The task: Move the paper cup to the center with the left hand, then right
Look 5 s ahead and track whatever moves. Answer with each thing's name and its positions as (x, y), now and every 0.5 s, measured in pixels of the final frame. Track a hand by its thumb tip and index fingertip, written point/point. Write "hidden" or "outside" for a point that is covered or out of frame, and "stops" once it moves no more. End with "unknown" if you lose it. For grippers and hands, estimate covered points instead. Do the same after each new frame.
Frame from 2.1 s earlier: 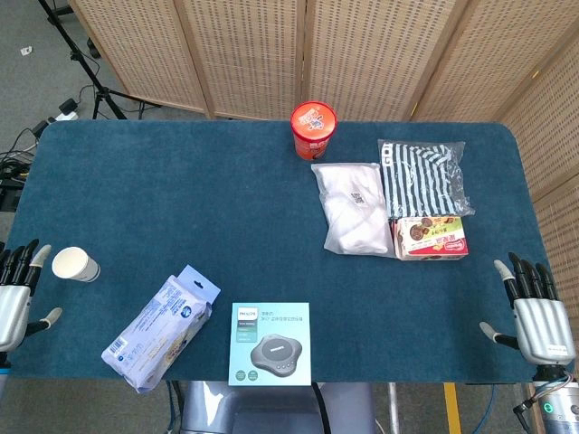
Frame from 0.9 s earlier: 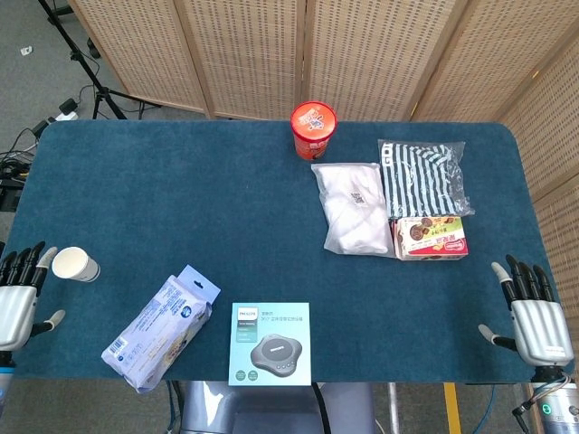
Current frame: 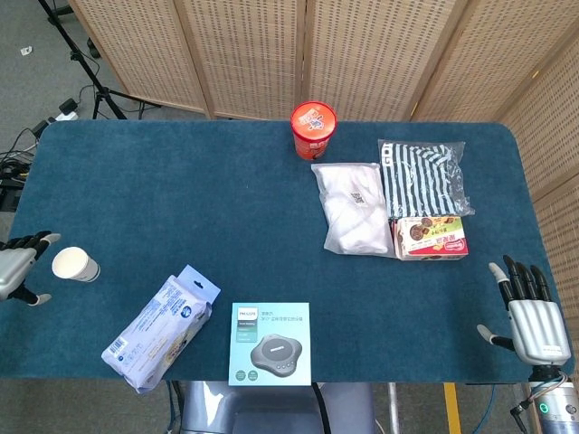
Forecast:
white paper cup: (76, 265) (76, 265) (76, 265) (76, 265) (76, 265) (74, 266) (84, 252) (133, 229) (212, 220) (268, 230) (284, 229)
left robot hand: (49, 297)/(59, 236) (44, 290)/(54, 234) (53, 284)/(62, 235) (65, 283)/(74, 237) (69, 285)/(80, 244) (67, 284)/(79, 249) (78, 269)/(90, 236) (125, 246)/(138, 212) (203, 235)/(219, 201) (256, 244)/(276, 209) (265, 244)/(286, 203)
right robot hand: (479, 326)/(491, 265) (477, 327)/(489, 265) (477, 328)/(488, 266) (476, 327)/(488, 266) (477, 327)/(490, 265) (478, 326)/(490, 264) (476, 326)/(489, 264) (478, 324)/(491, 263) (482, 320)/(497, 260) (487, 318)/(503, 258) (489, 319)/(508, 258)

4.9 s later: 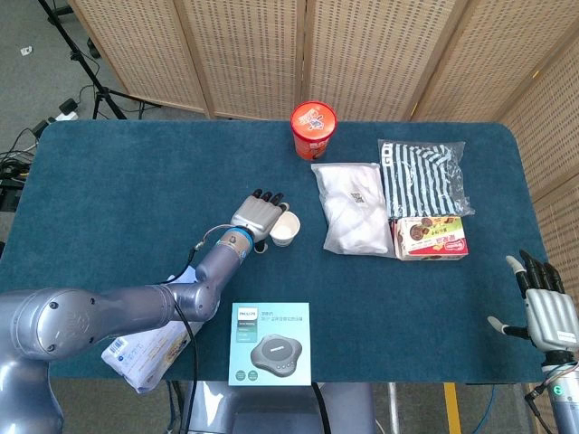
left robot hand: (266, 247)/(288, 207) (260, 235)/(281, 186) (180, 222)/(197, 161) (96, 270)/(97, 209) (83, 302)/(79, 245) (74, 296)/(65, 240) (66, 293)/(54, 237) (68, 294)/(57, 239) (72, 296)/(63, 240) stops
right robot hand: (489, 318)/(508, 258) (488, 321)/(505, 259) (485, 319)/(502, 258) (475, 312)/(487, 252) (420, 294)/(416, 233) (336, 283)/(318, 224) (272, 277)/(247, 222) (268, 265)/(244, 213) (284, 254)/(263, 202) (289, 251)/(269, 200) (293, 250)/(277, 203)

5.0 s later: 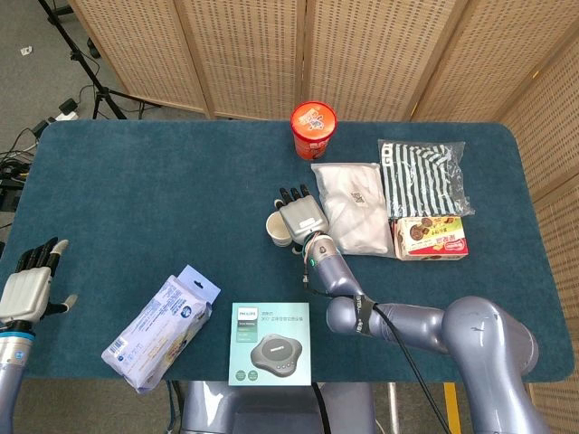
white paper cup: (282, 228) (282, 228) (283, 231) (284, 232) (290, 227) (318, 206) (382, 190) (439, 189) (478, 197) (504, 208) (503, 222)
left robot hand: (75, 297)/(66, 241) (77, 297)/(69, 242) (78, 297)/(70, 242) (78, 297)/(71, 242) (79, 298)/(71, 242) (81, 298)/(74, 243) (83, 300)/(76, 244) (85, 301)/(79, 244) (88, 302)/(84, 246) (92, 304)/(90, 249) (95, 306)/(94, 251)
right robot hand: (293, 250)/(277, 203) (293, 249)/(278, 206) (290, 248)/(277, 209) (291, 248)/(278, 211) (298, 243)/(284, 206) (326, 223)/(313, 184) (388, 208)/(382, 168) (445, 207)/(445, 169) (483, 214)/(490, 174) (510, 225)/(520, 186) (510, 236)/(519, 199)

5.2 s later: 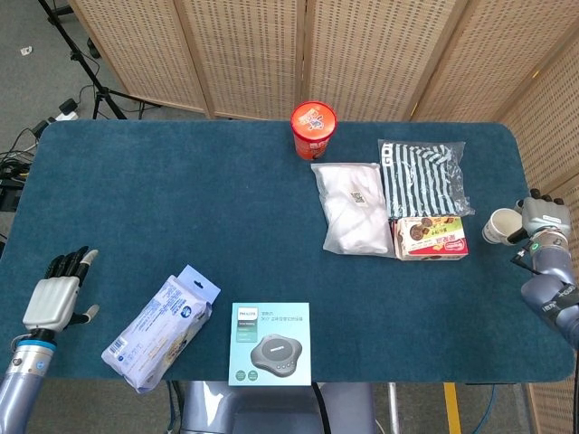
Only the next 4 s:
right robot hand: (509, 241)/(518, 204) (504, 241)/(511, 207) (503, 244)/(510, 211) (502, 246)/(508, 212) (501, 245)/(507, 203) (486, 243)/(491, 189) (425, 254)/(420, 192) (420, 302)/(413, 241) (433, 326)/(430, 266)

